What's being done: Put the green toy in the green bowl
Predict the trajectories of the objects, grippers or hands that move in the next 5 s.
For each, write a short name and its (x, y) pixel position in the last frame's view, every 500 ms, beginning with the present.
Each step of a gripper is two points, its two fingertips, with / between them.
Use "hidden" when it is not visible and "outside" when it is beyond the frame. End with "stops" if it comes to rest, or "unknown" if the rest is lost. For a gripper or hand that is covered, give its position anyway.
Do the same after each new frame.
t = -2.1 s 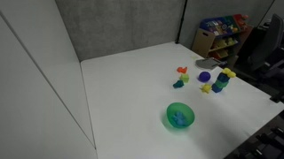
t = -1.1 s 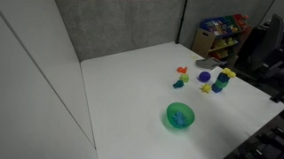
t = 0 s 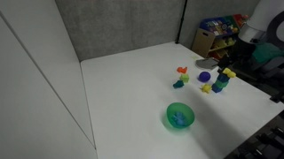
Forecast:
gripper: (235, 69)/(221, 73) (220, 72)/(206, 74) (214, 73)/(201, 75) (212, 72)/(199, 74) (205, 69)/(192, 71) (197, 75)/(185, 76) (190, 80)/(179, 81) (186, 82)/(175, 83) (182, 83)/(174, 84) (178, 80)/(175, 81) (179, 74)/(176, 74)

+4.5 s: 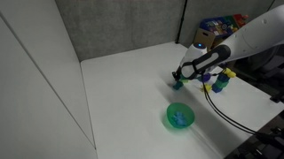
dark teal-green toy: (178, 85) (178, 85) (178, 85) (178, 85) (177, 85) (176, 80) (176, 77) (179, 81) (182, 93) (184, 111) (184, 116)
gripper: (177, 80)/(175, 80) (179, 74)/(176, 74) (186, 80)/(177, 80) (185, 84)/(175, 84) (182, 84)/(175, 84) (178, 80)/(174, 80) (180, 76)/(176, 76) (183, 81)/(179, 81) (188, 93)/(183, 93) (196, 103)/(190, 104) (203, 104)/(192, 105)

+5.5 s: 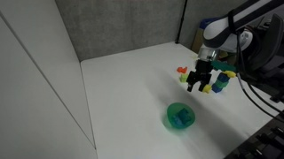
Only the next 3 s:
gripper: (200, 92)/(190, 92) (205, 75)/(194, 76) (218, 60)/(205, 64) (240, 53)/(225, 58) (267, 44)/(253, 48) (272, 45)/(259, 48) (272, 45)/(259, 48)

